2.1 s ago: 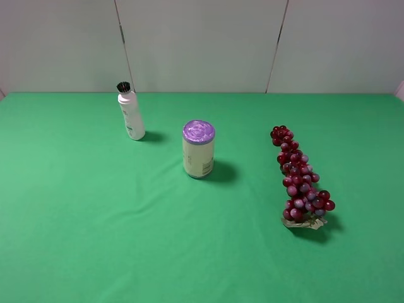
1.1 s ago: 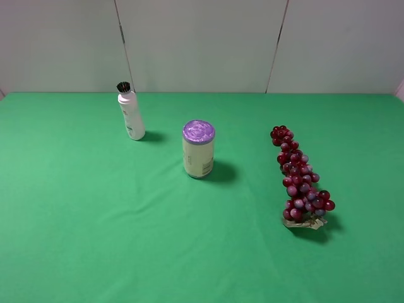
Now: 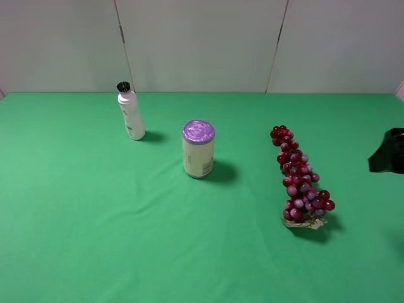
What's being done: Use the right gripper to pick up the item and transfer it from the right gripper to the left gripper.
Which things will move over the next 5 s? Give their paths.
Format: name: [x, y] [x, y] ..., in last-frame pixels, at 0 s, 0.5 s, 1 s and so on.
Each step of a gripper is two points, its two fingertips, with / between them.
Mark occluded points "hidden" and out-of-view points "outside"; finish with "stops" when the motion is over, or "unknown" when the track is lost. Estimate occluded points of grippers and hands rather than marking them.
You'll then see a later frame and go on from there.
bunch of red grapes: [301, 181] [301, 181] [301, 181] [303, 181] [304, 182] [305, 183] [307, 188] [306, 167] [278, 128] [264, 111] [253, 98]
right gripper: [370, 168]/[403, 172] [308, 166]/[358, 166] [290, 177]/[338, 176] [285, 190]/[333, 187] [283, 199]/[330, 195] [290, 201]/[322, 199] [299, 205]/[314, 202] [297, 168]/[311, 166] [276, 126]/[289, 126] [263, 98]/[276, 98] [251, 73]/[264, 73]

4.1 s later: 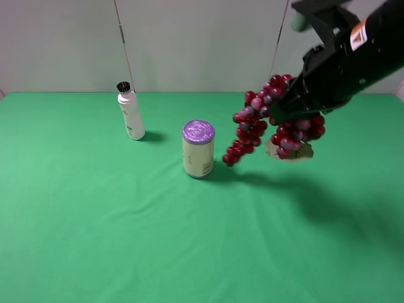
bunch of red grapes: [273, 121] [262, 109] [251, 96] [251, 93] [250, 92] [242, 91] [234, 87] [231, 77] [225, 72] [220, 83] [216, 94]
left gripper: outside outside outside outside outside outside [37, 161]/[12, 110] [68, 142]/[48, 89] [79, 123]/[55, 67] [86, 133]/[61, 77] [96, 141]/[73, 88]
right gripper: [273, 119]/[285, 120] [261, 94]/[274, 94] [250, 69]/[262, 69] [242, 56]/[255, 56] [236, 48]/[249, 49] [231, 42]/[244, 44] [227, 34]/[240, 36] [223, 23]/[236, 25] [218, 17]/[230, 19] [212, 30]/[225, 32] [206, 45]/[219, 46]

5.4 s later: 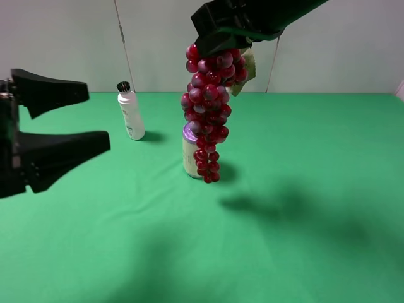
bunch of red grapes: [213, 101] [213, 102] [213, 103] [213, 105] [213, 105] [213, 105] [217, 105] [217, 106] [220, 109] stops
left gripper: [109, 140]/[88, 92] [149, 158]/[128, 98] [182, 153]/[161, 95] [213, 147]/[193, 93] [219, 138]/[197, 91] [235, 141]/[209, 95] [232, 132]/[217, 107] [231, 131]/[218, 109] [231, 132]/[219, 111] stops
right gripper: [201, 54]/[214, 56] [200, 57]/[213, 59] [200, 58]/[213, 60] [201, 59]/[213, 61] [201, 59]/[213, 61] [201, 59]/[213, 61] [201, 59]/[213, 61] [197, 51]/[218, 51] [185, 28]/[227, 27] [268, 23]/[329, 13] [350, 65]/[396, 60]

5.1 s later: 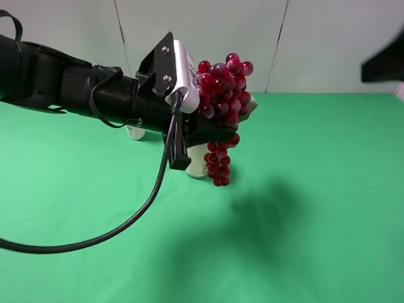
bunch of red grapes: [222, 110] [223, 111] [223, 111] [224, 112] [226, 112] [227, 112] [227, 112] [207, 88] [183, 60] [160, 34] [145, 68]
left gripper: [234, 134]/[222, 112] [236, 134]/[223, 113] [237, 134]/[224, 113] [238, 135]/[226, 114] [240, 135]/[228, 114] [241, 136]/[229, 114] [242, 136]/[230, 114] [222, 100]/[210, 84] [199, 58]/[186, 47] [177, 19]/[162, 14] [161, 59]/[147, 54]

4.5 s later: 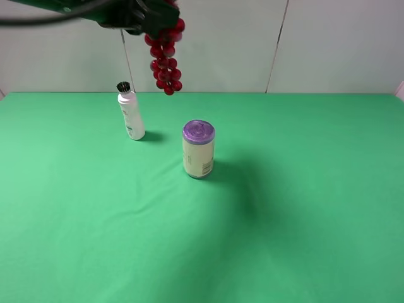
bunch of red grapes: [160, 33] [145, 67] [130, 100] [113, 135] [76, 155] [52, 152] [71, 166] [87, 162] stops
left gripper: [177, 18]/[163, 13] [162, 58]/[147, 52] [146, 98]/[132, 92] [130, 135]/[115, 130] [91, 150]/[77, 144] [68, 143]/[54, 138] [72, 138]/[41, 131] [56, 123]/[20, 120] [32, 105]/[0, 104] outside outside

